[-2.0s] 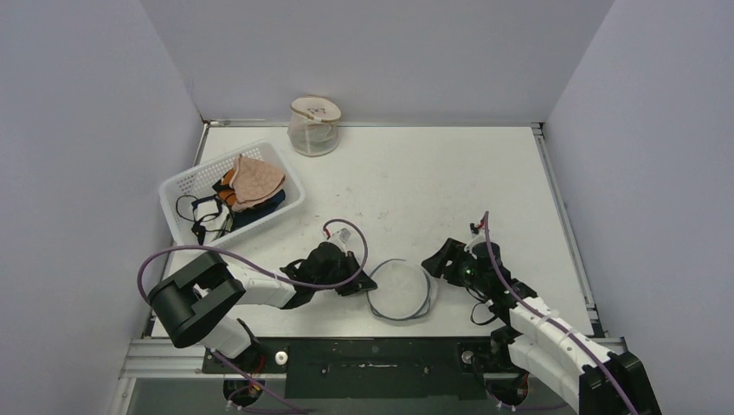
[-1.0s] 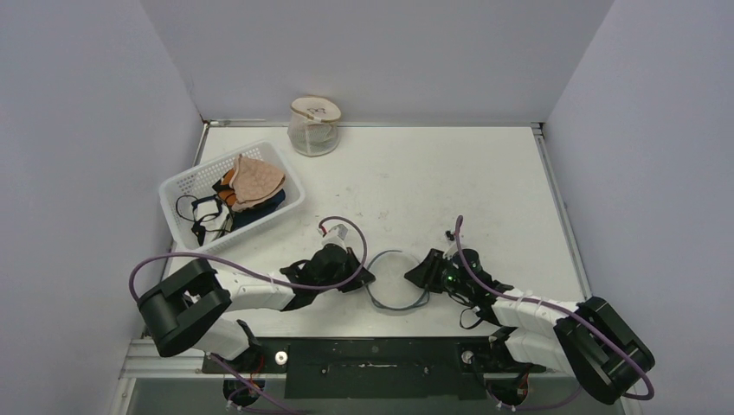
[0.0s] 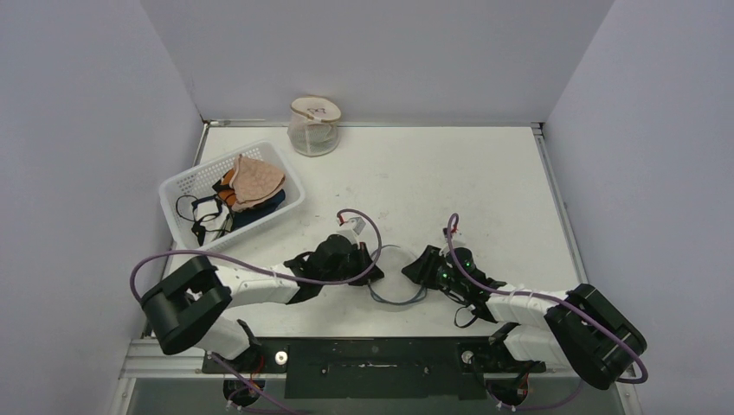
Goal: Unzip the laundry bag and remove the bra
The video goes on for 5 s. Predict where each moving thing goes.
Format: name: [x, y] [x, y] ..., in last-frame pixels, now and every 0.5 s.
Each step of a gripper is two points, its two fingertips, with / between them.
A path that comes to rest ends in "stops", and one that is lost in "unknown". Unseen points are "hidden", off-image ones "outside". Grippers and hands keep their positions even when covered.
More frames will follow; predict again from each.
white mesh laundry bag with blue-grey trim: [397, 276] [395, 273] [395, 271] [391, 268] [391, 268] [391, 268] [391, 266] [396, 234] [404, 190] [412, 170] [412, 163]
robot's left gripper: [382, 273]/[383, 273] [377, 268]/[379, 268] [378, 268]/[380, 267] [373, 267]/[375, 267] [375, 268]/[376, 268] [375, 268]/[376, 268] [373, 269]/[378, 268] [337, 238]/[358, 237] [300, 242]/[320, 239] [299, 244]/[322, 240] [300, 247]/[325, 244]
robot's right gripper: [404, 270]/[412, 272] [404, 270]/[413, 272] [404, 264]/[421, 267] [412, 275]/[434, 281] [403, 271]/[418, 276] [398, 267]/[409, 271] [403, 270]/[405, 271] [411, 231]/[414, 232] [414, 190]/[417, 192] [422, 176]/[424, 179] [420, 166]/[426, 176]

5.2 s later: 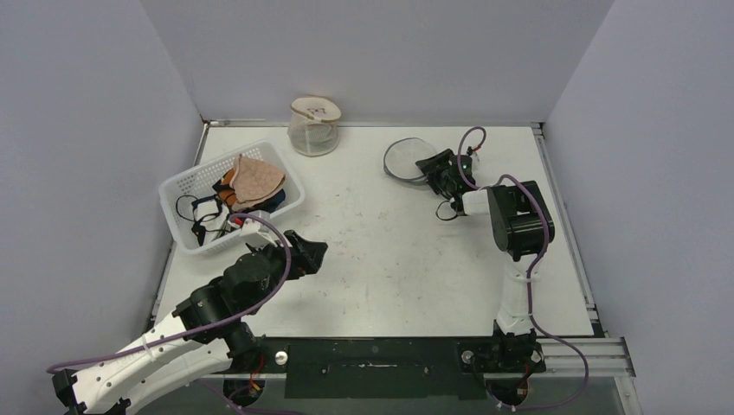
robot's left gripper: [299, 248]/[326, 244] [298, 249]/[324, 245] [300, 249]/[327, 246] [285, 240]/[316, 233] [284, 221]/[319, 214] [304, 159]/[331, 140] [314, 138]/[328, 114] [316, 121]/[326, 98] [319, 133]/[327, 119] [317, 147]/[331, 124] [320, 135]/[322, 131]
robot's right gripper: [419, 164]/[426, 176] [428, 169]/[440, 186] [432, 164]/[441, 172] [410, 163]/[420, 171] [404, 154]/[420, 166] [381, 189]/[402, 188] [391, 265]/[412, 258] [400, 272]/[421, 265] stops

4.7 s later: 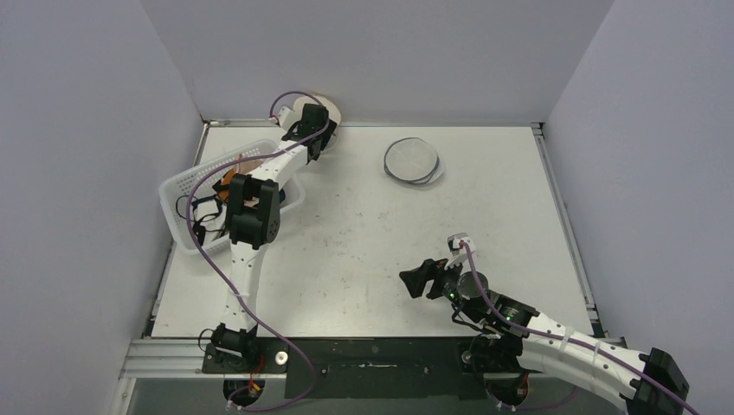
round mesh laundry bag with beige lid: [314, 123] [314, 123] [329, 136] [349, 210] [354, 239] [353, 241] [355, 243] stops
robot's left gripper: [317, 148]/[329, 127] [322, 132]/[323, 130] [333, 118]/[334, 117] [363, 223]/[365, 222] [355, 248]/[357, 247] [354, 254]/[355, 253] [351, 259]/[357, 255] [336, 268]/[346, 261] [334, 263]/[341, 257] [340, 256]/[340, 255] [343, 247]/[344, 246]
robot's right gripper: [401, 273]/[422, 267] [402, 272]/[423, 266] [401, 258]/[426, 251] [404, 245]/[426, 240] [390, 265]/[408, 269] [372, 252]/[386, 259] [369, 244]/[372, 247] [377, 242]/[378, 244] [379, 247]/[380, 248] [379, 247]/[389, 253] [373, 270]/[395, 259]

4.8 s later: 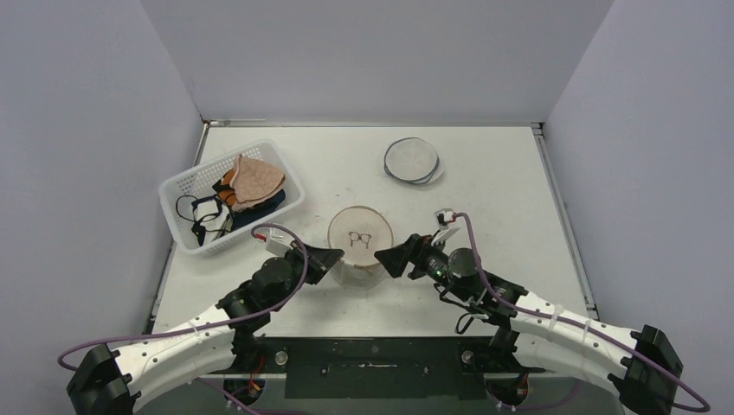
round mesh laundry bag with beige lid: [359, 246] [358, 248] [357, 249] [357, 249] [357, 249] [368, 248] [383, 247] [399, 249] stops
robot's left gripper: [340, 251]/[341, 250] [341, 245]/[342, 244] [339, 247]/[340, 246] [340, 248]/[341, 246] [340, 247]/[341, 246] [347, 251]/[348, 249] [363, 251]/[365, 250] [368, 243]/[385, 238] [355, 266]/[375, 260] [358, 264]/[366, 260] [358, 266]/[373, 256]
robot's right gripper: [376, 253]/[397, 249] [371, 275]/[392, 262] [362, 268]/[377, 259] [360, 267]/[369, 261] [362, 265]/[367, 262] [378, 260]/[381, 260] [393, 271]/[396, 270] [389, 279]/[393, 277] [380, 277]/[383, 275] stops

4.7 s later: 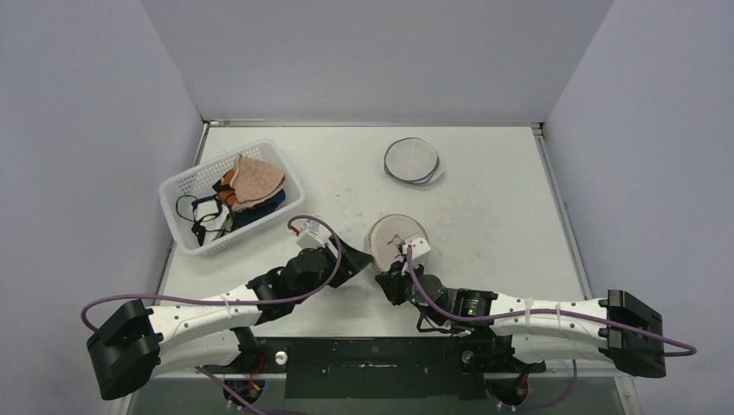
round mesh laundry bag with beige lid: [397, 250] [395, 250] [394, 250] [389, 250] [384, 247] [389, 249] [387, 251] [382, 252] stops
robot's left gripper: [357, 265]/[371, 256] [354, 269]/[370, 259] [370, 263]/[380, 257] [373, 258]/[374, 257] [365, 254]/[366, 253] [363, 243]/[371, 239] [340, 265]/[358, 256] [355, 272]/[364, 267] [356, 259]/[357, 258] [348, 252]/[350, 251] [339, 258]/[357, 246]
robot's right gripper: [376, 276]/[380, 275] [376, 278]/[379, 276] [376, 278]/[379, 276] [379, 276]/[382, 275] [398, 274]/[401, 273] [392, 281]/[396, 280] [380, 281]/[383, 279] [369, 284]/[372, 282] [374, 280]/[377, 278] [384, 277]/[387, 276] [382, 281]/[385, 279]

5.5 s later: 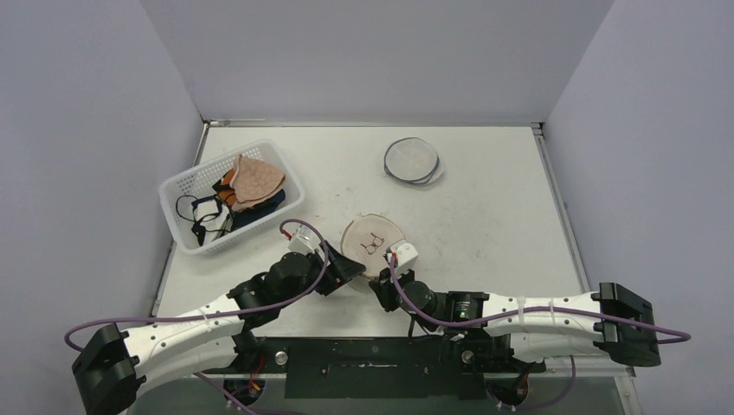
robot's left gripper: [352, 275]/[364, 266] [355, 261]/[356, 260] [350, 255]/[351, 254] [357, 245]/[358, 244] [334, 259]/[352, 247] [352, 271]/[366, 262] [359, 258]/[361, 256] [355, 251]/[356, 249] [355, 246]/[362, 241] [342, 266]/[357, 254] [359, 260]/[365, 256]
robot's right gripper: [370, 282]/[374, 280] [370, 282]/[373, 280] [379, 277]/[383, 276] [385, 279]/[389, 277] [383, 280]/[387, 278] [375, 282]/[378, 280] [372, 280]/[375, 278] [381, 276]/[385, 274] [389, 277]/[392, 275] [378, 277]/[382, 275] [367, 279]/[370, 277]

